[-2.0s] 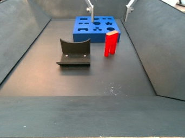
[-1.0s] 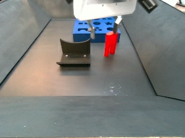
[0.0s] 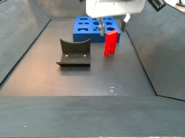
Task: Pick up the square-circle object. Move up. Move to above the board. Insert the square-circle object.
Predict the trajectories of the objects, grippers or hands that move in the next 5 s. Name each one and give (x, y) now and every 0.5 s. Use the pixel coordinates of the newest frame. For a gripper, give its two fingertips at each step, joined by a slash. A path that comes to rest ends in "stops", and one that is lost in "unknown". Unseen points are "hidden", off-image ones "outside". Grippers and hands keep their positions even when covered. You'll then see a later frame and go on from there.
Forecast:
red square-circle peg: (111, 43) (111, 43) (112, 42) (112, 42) (111, 43) (113, 40) (112, 28) (108, 12) (104, 0) hidden hidden
gripper: (103, 34)/(122, 31) (103, 40)/(120, 36) (108, 42)/(115, 41) (108, 43)/(115, 41) (107, 43)/(115, 41) (109, 40)/(116, 38) (107, 27)/(116, 26) (102, 10)/(112, 9) outside outside outside

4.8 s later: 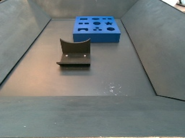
red square-circle peg: hidden hidden hidden hidden (107, 0) (108, 0) (108, 3) (108, 5) (108, 7) (108, 8) (108, 9)
gripper: outside outside outside outside outside outside (108, 1)/(114, 2) (105, 3)/(112, 4) (106, 7)/(112, 7) stops

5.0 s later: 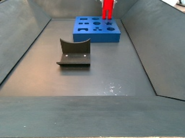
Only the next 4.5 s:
red square-circle peg: (108, 9) (107, 9) (107, 10) (108, 10) (109, 11) (109, 13) (109, 15) (109, 16) (110, 17) (110, 18)
blue board with shaped holes: (97, 29) (97, 29) (97, 29) (97, 29) (97, 29) (98, 29) (99, 29) (99, 29) stops
gripper: (104, 7)/(111, 7) (104, 7)/(110, 8) (104, 7)/(111, 8) (105, 7)/(111, 8) (105, 9)/(112, 9) (106, 12)/(112, 12) (105, 13)/(112, 13) (106, 13)/(112, 14) (107, 15)/(113, 15) (107, 16)/(113, 16)

